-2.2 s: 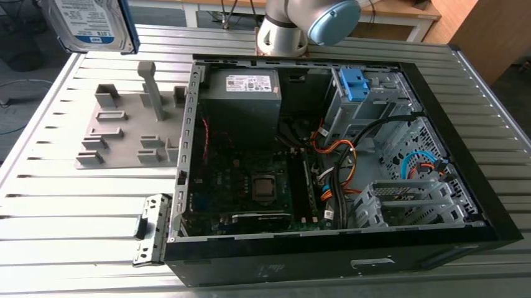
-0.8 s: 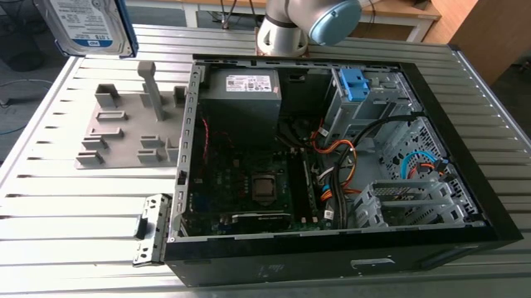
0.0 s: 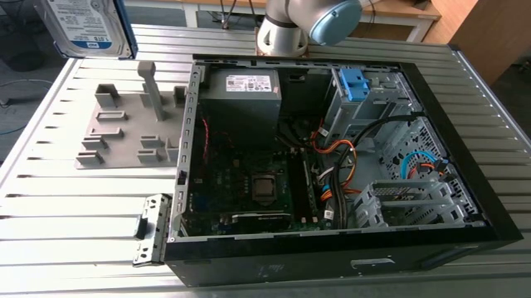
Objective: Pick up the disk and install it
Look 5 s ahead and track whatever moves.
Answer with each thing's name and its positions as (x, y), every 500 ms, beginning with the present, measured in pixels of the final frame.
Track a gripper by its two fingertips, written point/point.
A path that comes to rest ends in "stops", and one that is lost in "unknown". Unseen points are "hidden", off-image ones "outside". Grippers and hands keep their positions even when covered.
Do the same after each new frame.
hard disk in blue caddy: (85, 15) (84, 16) (83, 17) (82, 17) (81, 18) (80, 19) (79, 20) (78, 20) stops
gripper: outside outside outside outside outside outside outside outside stops

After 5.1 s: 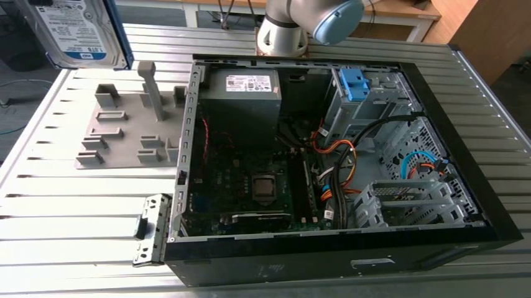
hard disk in blue caddy: (76, 23) (74, 24) (73, 25) (72, 26) (72, 27) (71, 29) (69, 31) (67, 34) (64, 37) (63, 39) (61, 41)
gripper: outside/(43, 3) outside/(42, 4) outside/(41, 5) outside/(40, 6) outside/(39, 8) outside/(37, 9) outside/(35, 11) (43, 3)/(32, 15) (41, 6)/(30, 18) (39, 8)/(28, 20) (37, 10)/(26, 23)

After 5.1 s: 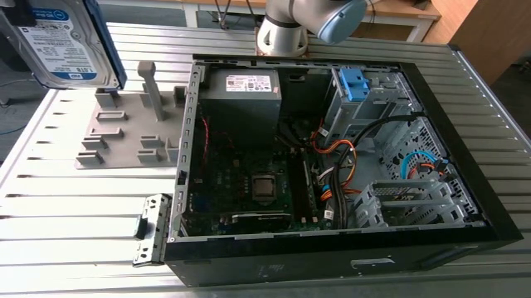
gripper: (37, 10)/(26, 23) (35, 12)/(24, 26) (32, 15)/(21, 28) (30, 17)/(18, 31) (28, 19)/(17, 33) (29, 19)/(17, 34) (31, 20)/(19, 34) (33, 20)/(22, 34) (36, 20)/(24, 34) (38, 20)/(26, 34) (40, 20)/(29, 34)

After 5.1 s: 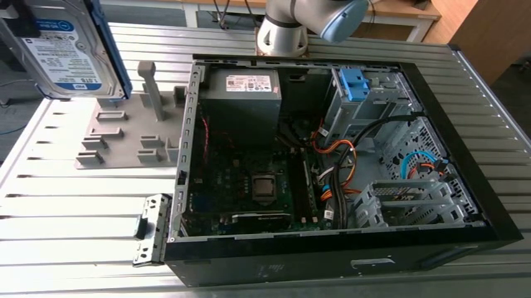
hard disk in blue caddy: (64, 50) (66, 50) (67, 50) (69, 50) (70, 50) (71, 50) (73, 50) (74, 50) stops
gripper: (40, 20)/(29, 34) (42, 20)/(31, 34) (43, 20)/(32, 34) (45, 20)/(35, 34) (47, 20)/(37, 34) (49, 20)/(38, 35) (50, 21)/(40, 35) (52, 21)/(41, 35) (53, 21)/(43, 35) stops

